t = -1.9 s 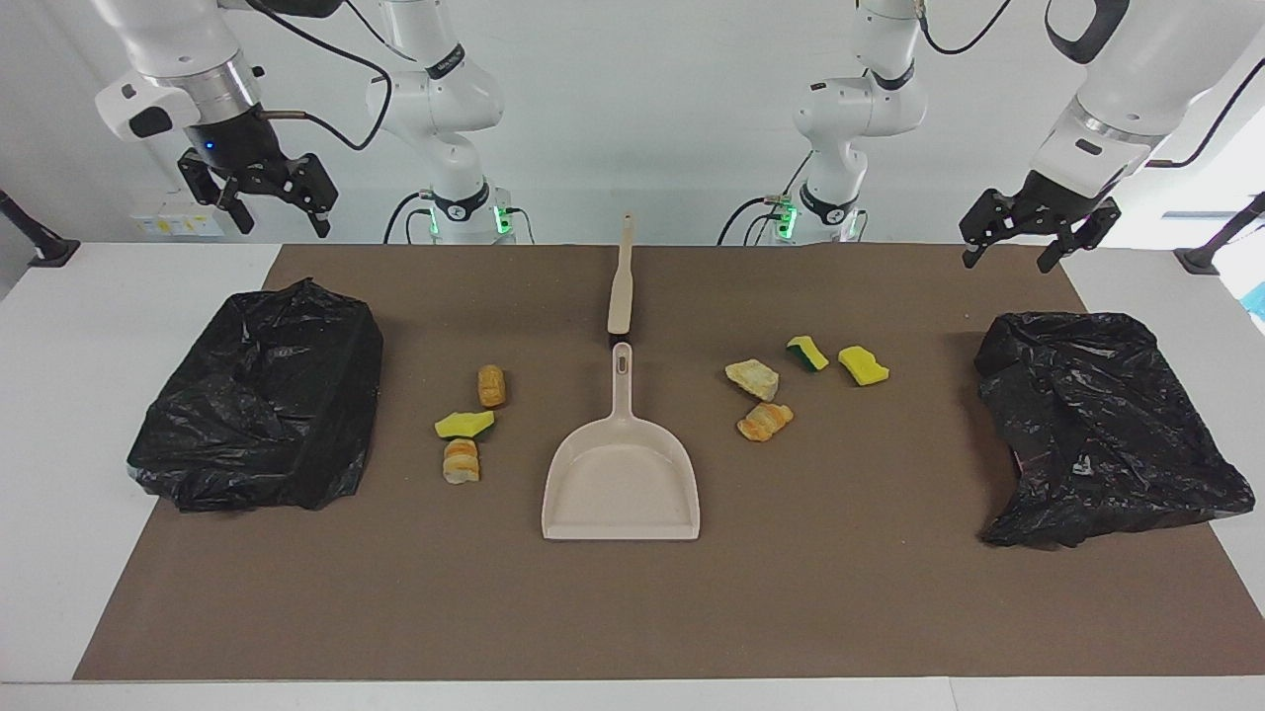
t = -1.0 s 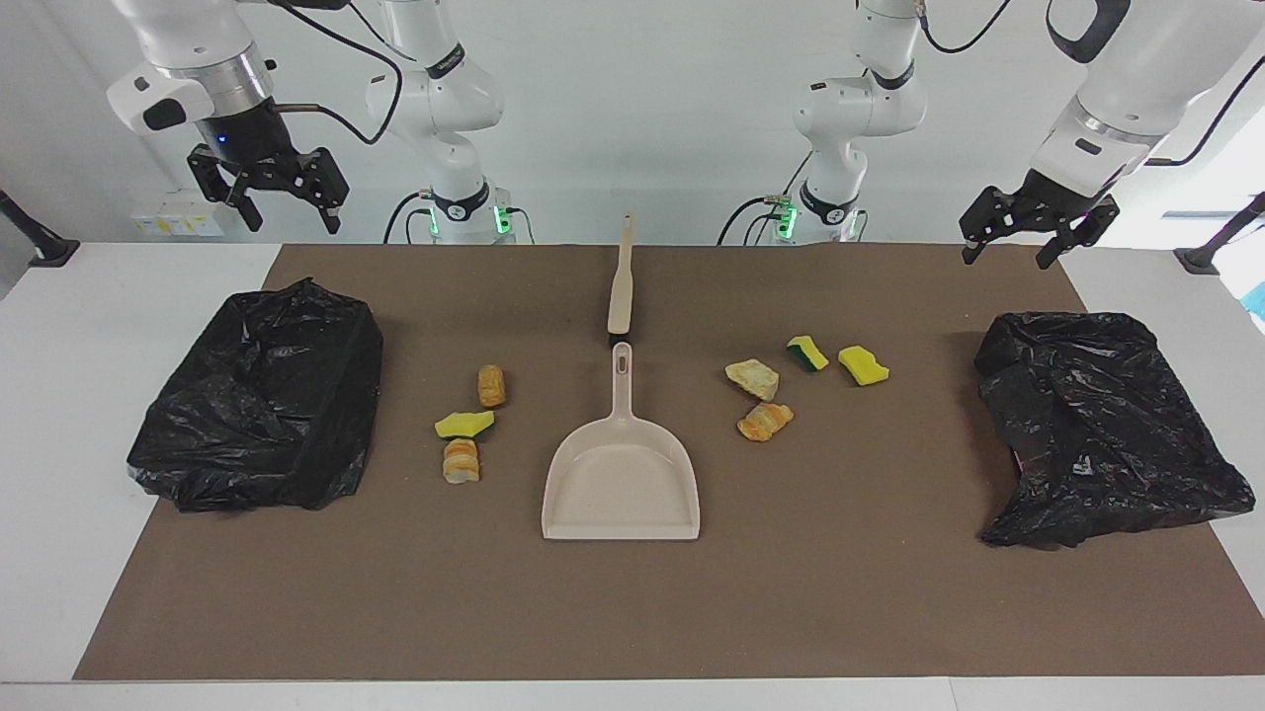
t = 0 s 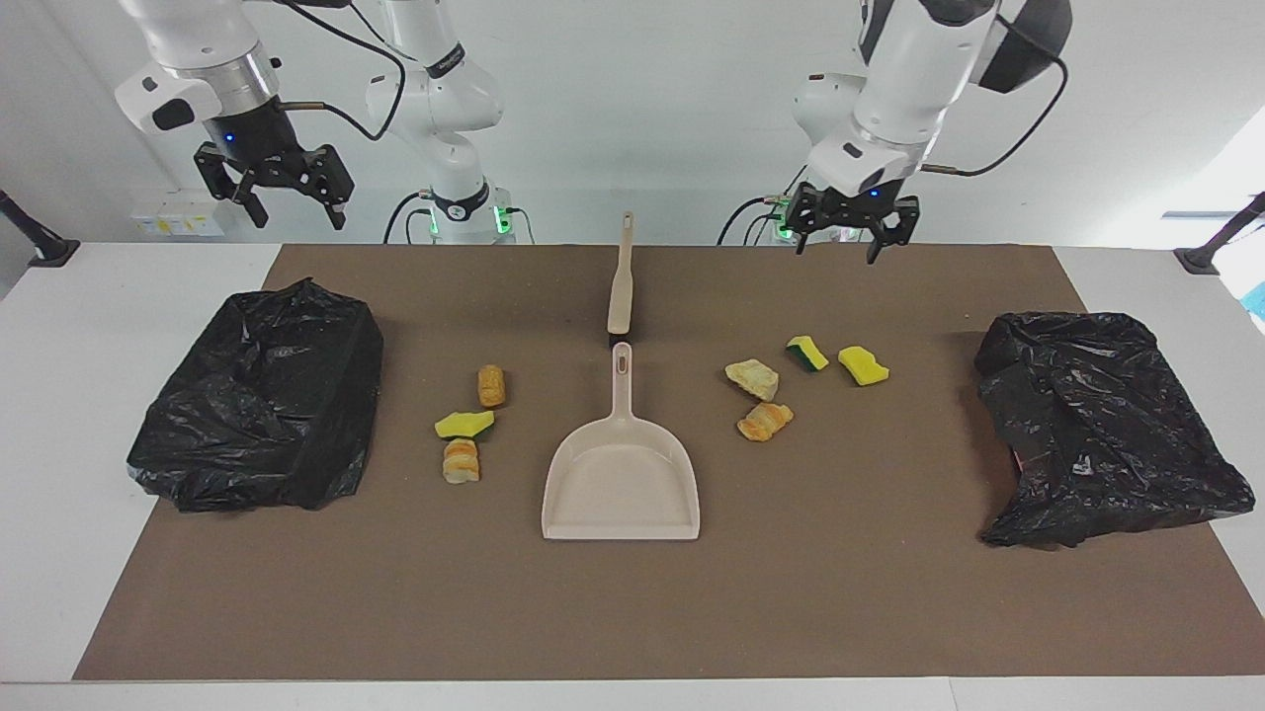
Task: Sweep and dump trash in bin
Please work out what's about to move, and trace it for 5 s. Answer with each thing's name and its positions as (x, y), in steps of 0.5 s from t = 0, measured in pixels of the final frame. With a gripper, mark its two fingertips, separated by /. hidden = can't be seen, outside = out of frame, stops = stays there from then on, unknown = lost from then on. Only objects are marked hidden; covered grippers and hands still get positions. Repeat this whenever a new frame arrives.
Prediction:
beige hand brush with black bristles: (621, 288) (621, 288) (621, 288) (621, 288) (621, 288) (649, 295) (701, 307) (791, 316) (876, 333) (899, 346) (872, 358)
robot's left gripper: (802, 249)/(867, 258) (683, 231)/(741, 239) (634, 240)/(684, 249) (606, 237)/(651, 245) (600, 245)/(637, 252) (621, 257)/(634, 259) (676, 257)/(689, 256) (757, 278)/(770, 271) (829, 297)/(840, 288) (859, 310)/(871, 301) (838, 315)/(852, 310)
robot's right gripper: (266, 223)/(337, 225) (266, 223)/(338, 225) (266, 222)/(338, 224) (266, 222)/(338, 224) (267, 222)/(338, 224) (268, 220)/(339, 222) (287, 224)/(358, 224) (425, 278)/(490, 279) (525, 340)/(584, 343) (588, 364)/(643, 362) (599, 378)/(647, 377)

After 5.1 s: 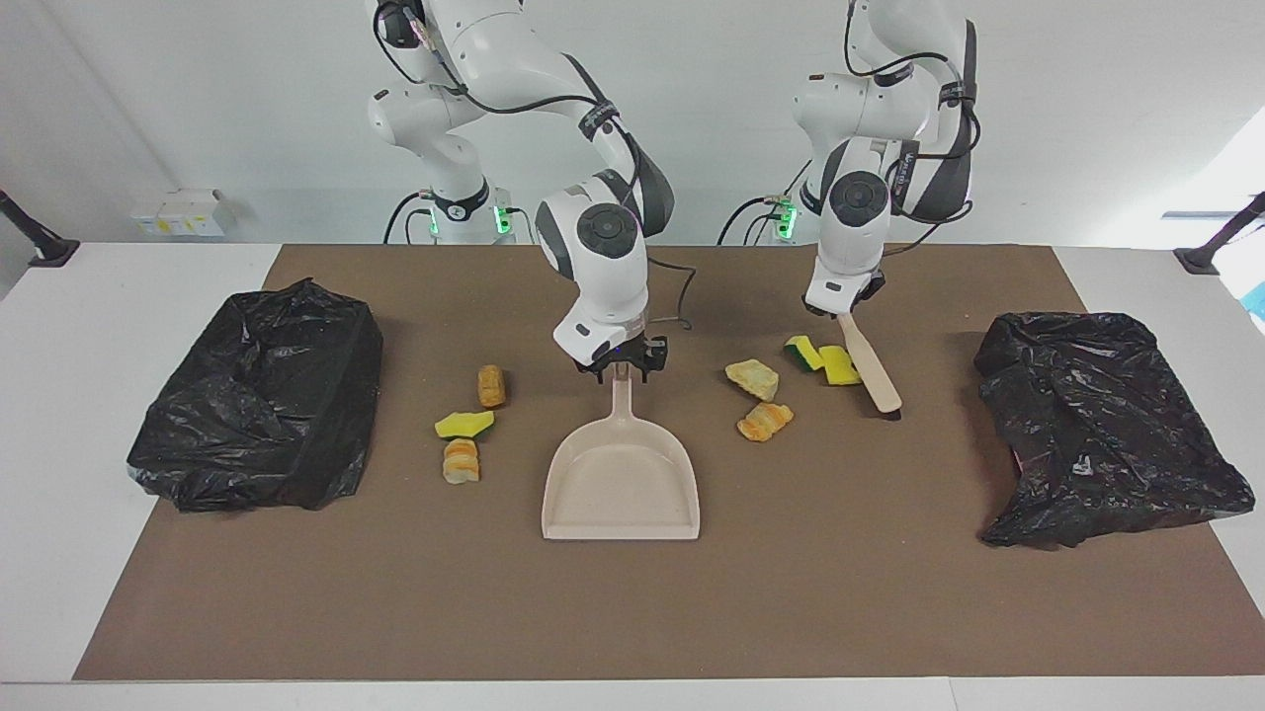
beige dustpan: (621, 468) (621, 464) (622, 435) (625, 384) (647, 366) (661, 361) stops
beige hand brush with black bristles: (866, 359) (834, 366) (814, 370) (825, 376) (824, 371) (808, 361) (733, 339) (726, 338) (774, 369) (777, 382) (733, 357)
yellow-green sponge piece: (800, 352) (782, 348) (768, 346) (763, 346) (763, 346) (763, 346) (706, 325) stops
yellow sponge piece: (840, 365) (810, 369) (789, 371) (786, 373) (787, 373) (782, 372) (694, 365) (658, 363) (654, 363) (654, 363) (662, 342)
pale bread chunk: (753, 377) (752, 377) (747, 378) (743, 378) (743, 377) (742, 377) (702, 395) (689, 402) (690, 403) (682, 399) (676, 373)
striped croissant piece: (765, 421) (765, 421) (763, 421) (761, 421) (761, 421) (761, 421) (752, 428) (749, 431) (749, 431) (725, 416) (669, 373)
robot's left gripper: (832, 316)/(846, 311) (808, 318)/(822, 315) (788, 323)/(802, 322) (809, 328)/(824, 328) (812, 324)/(827, 325) (803, 317)/(817, 317) (723, 294)/(737, 296) (704, 283)/(717, 287) (773, 320)/(788, 322) (788, 345)/(802, 349) (751, 308)/(763, 316)
robot's right gripper: (602, 379)/(643, 378) (615, 381)/(633, 381) (557, 345)/(574, 337) (532, 342)/(541, 328) (563, 337)/(567, 323) (577, 339)/(581, 325) stops

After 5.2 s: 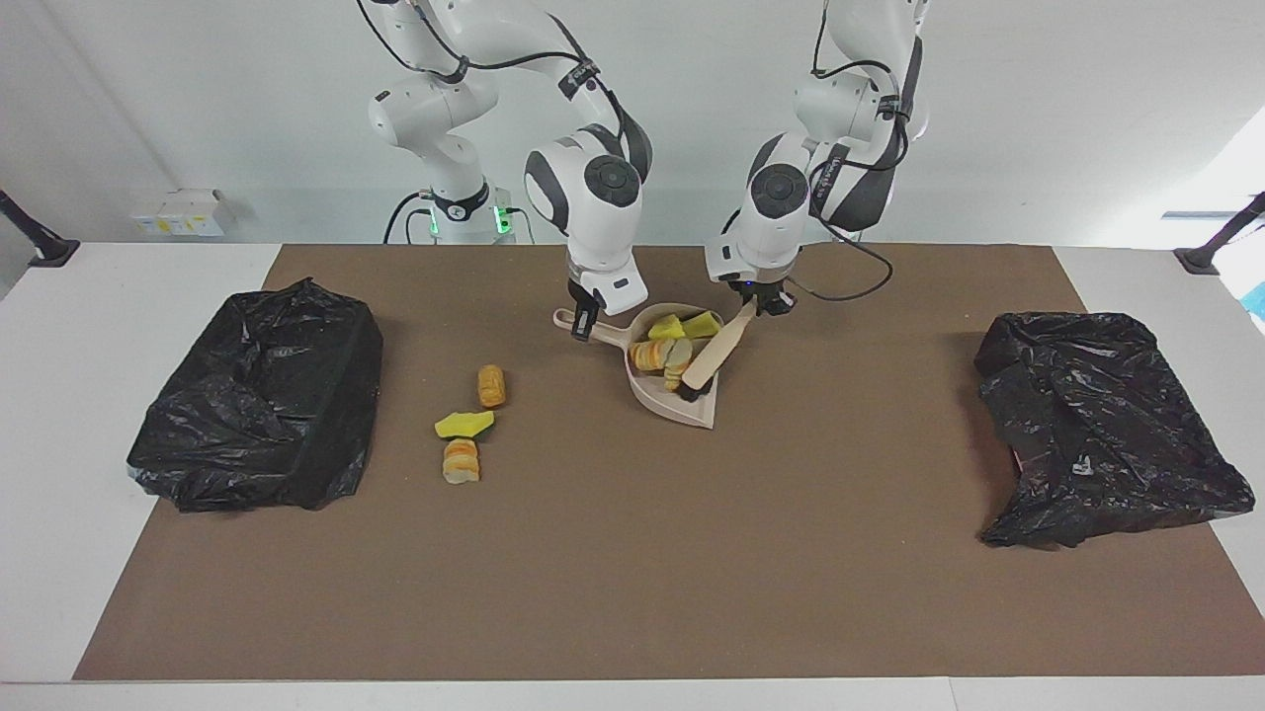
beige dustpan: (666, 361) (666, 361) (654, 371) (528, 370) (387, 364) (261, 359) (210, 354) (203, 350) (202, 340) (208, 317) (278, 304)
beige hand brush with black bristles: (719, 348) (771, 371) (804, 383) (734, 348) (691, 323) stops
yellow-green sponge piece: (700, 324) (700, 326) (694, 338) (581, 334) (451, 332) (332, 332) (309, 337) (304, 333) stops
yellow sponge piece: (666, 330) (674, 338) (664, 348) (542, 345) (405, 338) (283, 332) (242, 328) (259, 335) (278, 334) (298, 354) (302, 354)
pale bread chunk: (676, 361) (684, 371) (674, 383) (548, 384) (406, 379) (279, 371) (256, 369) (289, 379) (296, 383) stops
striped croissant piece: (648, 355) (650, 373) (638, 385) (503, 385) (356, 378) (226, 368) (204, 369) (263, 429) (278, 440) stops
robot's left gripper: (747, 306)/(759, 313) (782, 325)/(796, 330) (792, 332)/(806, 333) (715, 305)/(729, 305) (663, 276)/(676, 275) (662, 290)/(696, 285) (725, 339)/(774, 334) (818, 392)/(873, 393) (911, 369)/(972, 376) (938, 314)/(1003, 319) (943, 295)/(1010, 299)
robot's right gripper: (583, 338)/(587, 325) (583, 338)/(587, 325) (565, 343)/(571, 329) (431, 338)/(441, 322) (252, 323)/(267, 308) (122, 300)/(139, 286) (75, 300)/(90, 284) (68, 307)/(78, 289) (78, 285)/(88, 266) (94, 259)/(103, 239) (139, 203)/(154, 186)

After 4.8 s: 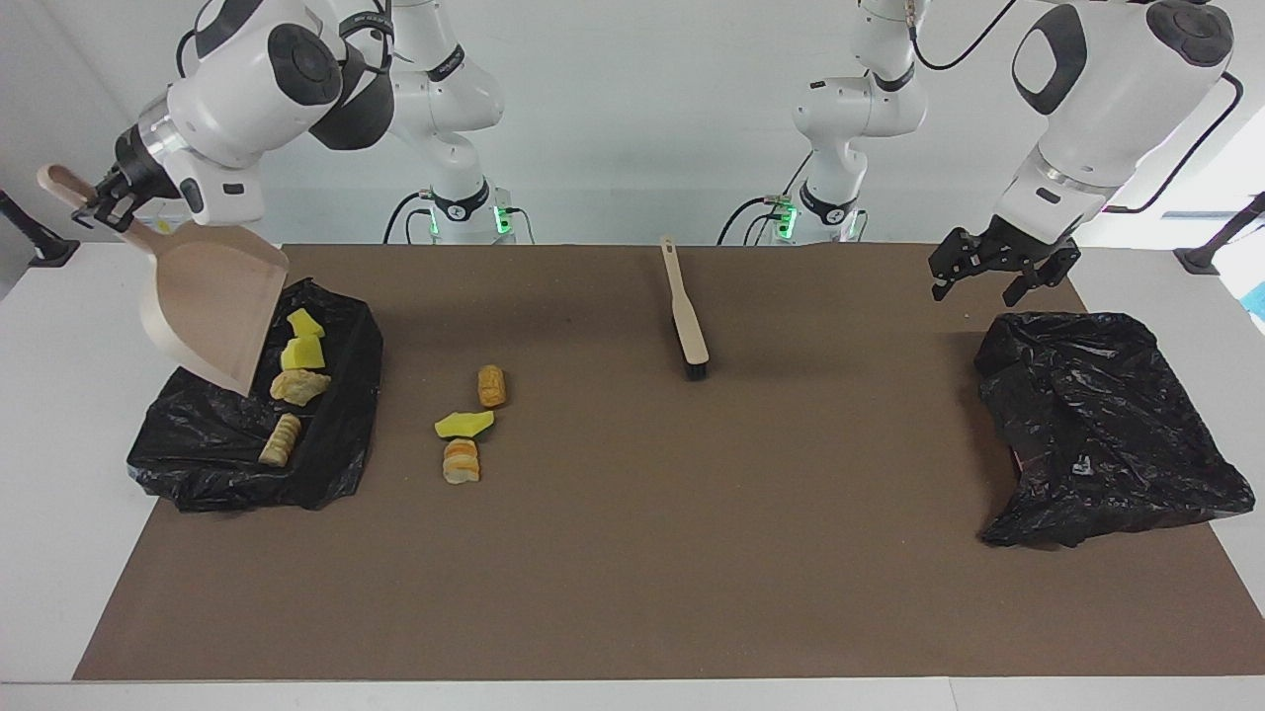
beige dustpan: (206, 296) (381, 316) (535, 345) (650, 444) (684, 487) (678, 503) stops
robot's left gripper: (941, 295)/(1008, 300) (944, 295)/(1010, 299) (944, 295)/(1010, 299) (944, 295)/(1010, 299) (944, 295)/(1010, 299) (944, 295)/(1010, 299) (944, 295)/(1010, 299) (944, 295)/(1010, 299) (913, 297)/(981, 304) (811, 329)/(877, 336) (719, 381)/(781, 386)
robot's right gripper: (84, 218)/(97, 200) (270, 225)/(287, 213) (470, 243)/(491, 238) (618, 337)/(638, 335) (661, 389)/(680, 387) (659, 404)/(678, 403) (648, 394)/(694, 390) (651, 292)/(705, 284) (648, 259)/(695, 249) (656, 279)/(700, 268) (669, 279)/(682, 276)

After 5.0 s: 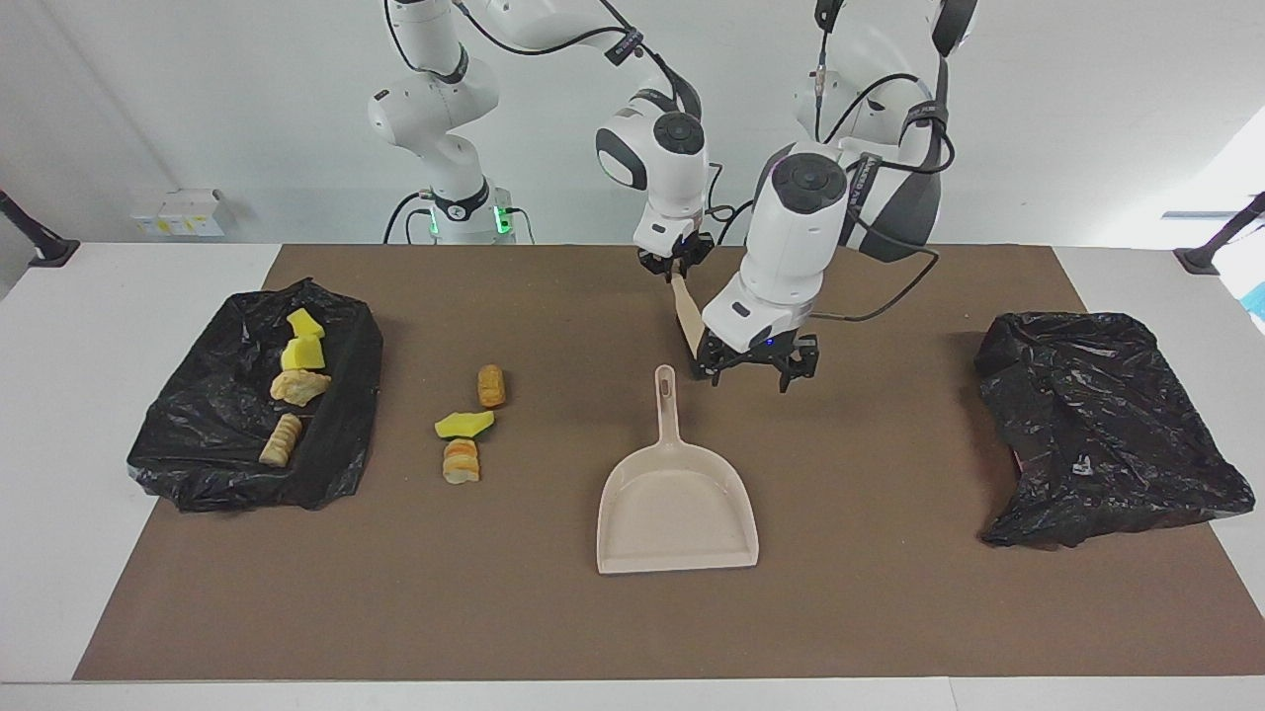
beige dustpan: (676, 500) (676, 500) (676, 500) (664, 498) (674, 496) (690, 463) (686, 425) (659, 396) (639, 381) (635, 387) (641, 399)
beige hand brush with black bristles: (686, 318) (636, 298) (572, 288) (461, 353) (390, 403) (422, 402) (452, 391) (510, 376) (575, 351) (556, 340) (464, 387)
small brown bread roll: (490, 385) (490, 385) (490, 385) (490, 385) (490, 385) (490, 385) (496, 383) (543, 368) (607, 356) (635, 353) (633, 362)
yellow sponge wedge: (465, 423) (465, 423) (465, 423) (465, 423) (465, 423) (468, 422) (496, 417) (552, 403) (611, 379) (642, 372) (651, 382)
robot's left gripper: (718, 381)/(780, 387) (671, 408)/(729, 413) (644, 414)/(699, 418) (659, 415)/(678, 416) (679, 408)/(698, 411) (740, 384)/(757, 395) (756, 374)/(765, 389) (729, 352)/(734, 366) (711, 350)/(715, 364) (704, 356)/(708, 370) (712, 361)/(720, 374)
robot's right gripper: (669, 279)/(682, 276) (634, 263)/(647, 260) (551, 238)/(566, 237) (449, 298)/(466, 297) (376, 351)/(392, 349) (411, 349)/(426, 348) (439, 343)/(454, 341) (488, 336)/(501, 333) (573, 320)/(586, 316) (542, 298)/(557, 294) (436, 342)/(452, 339)

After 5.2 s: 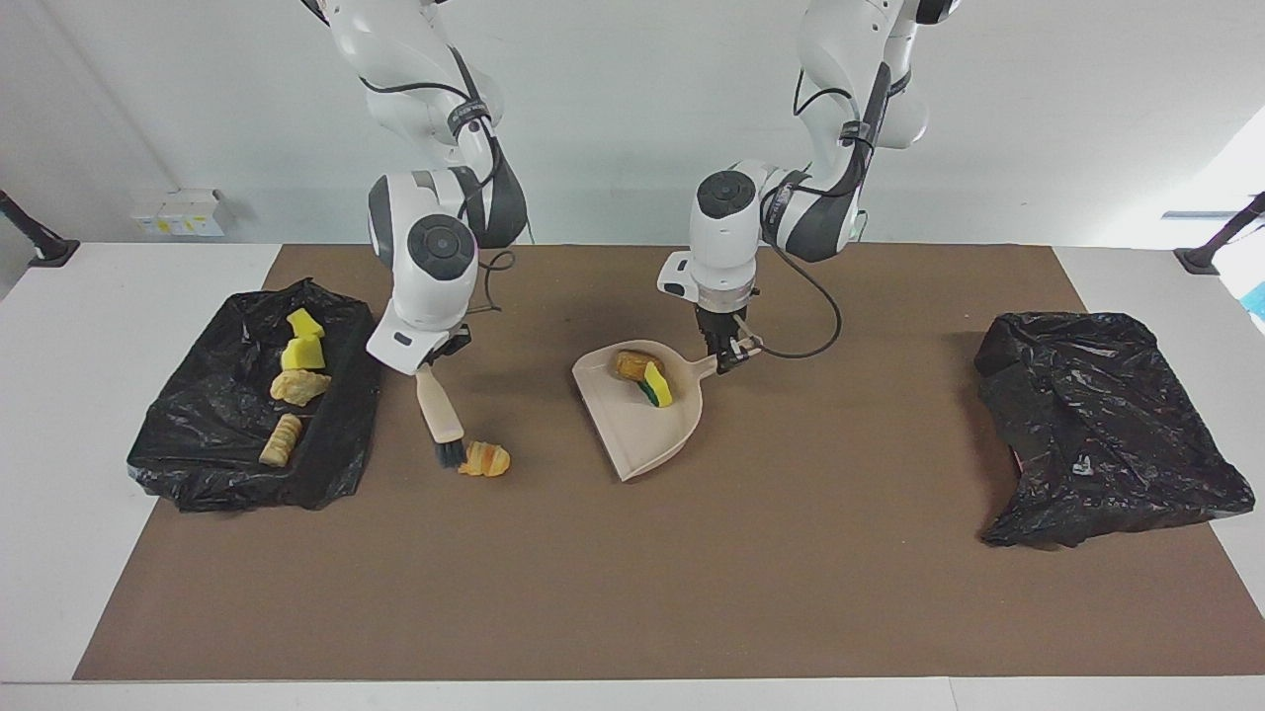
beige dustpan: (642, 403) (640, 401) (640, 401) (648, 391) (651, 387) (659, 400) (698, 425) (782, 437) (909, 415) (1032, 393) (1109, 385)
beige hand brush with black bristles: (437, 407) (451, 464) (474, 450) (545, 403) (609, 360) (596, 334) (607, 285) (631, 276) (632, 302) stops
small brown bread roll: (635, 365) (635, 363) (635, 363) (638, 356) (646, 349) (663, 362) (705, 383) (785, 393) (913, 376) (1030, 356) (1107, 346)
yellow sponge wedge: (654, 385) (652, 383) (652, 383) (658, 373) (667, 367) (679, 390) (724, 409) (809, 421) (939, 409) (1061, 387) (1142, 375)
orange striped bread piece: (484, 460) (486, 458) (492, 456) (565, 413) (642, 379) (648, 392) (692, 417) (775, 426) (900, 409) (1018, 389) (1097, 379)
robot's left gripper: (714, 359)/(722, 372) (712, 356)/(720, 370) (712, 356)/(721, 369) (716, 345)/(725, 358) (713, 342)/(720, 355) (724, 359)/(732, 372) (768, 376)/(779, 390) (861, 389)/(873, 405) (1002, 381)/(1014, 399) (1135, 358)/(1149, 376) outside
robot's right gripper: (410, 366)/(426, 363) (414, 416)/(430, 412) (448, 401)/(463, 397) (532, 356)/(546, 352) (610, 314)/(622, 310) (593, 284)/(606, 283) (610, 228)/(624, 228) (624, 234)/(637, 234) (626, 261)/(639, 260) stops

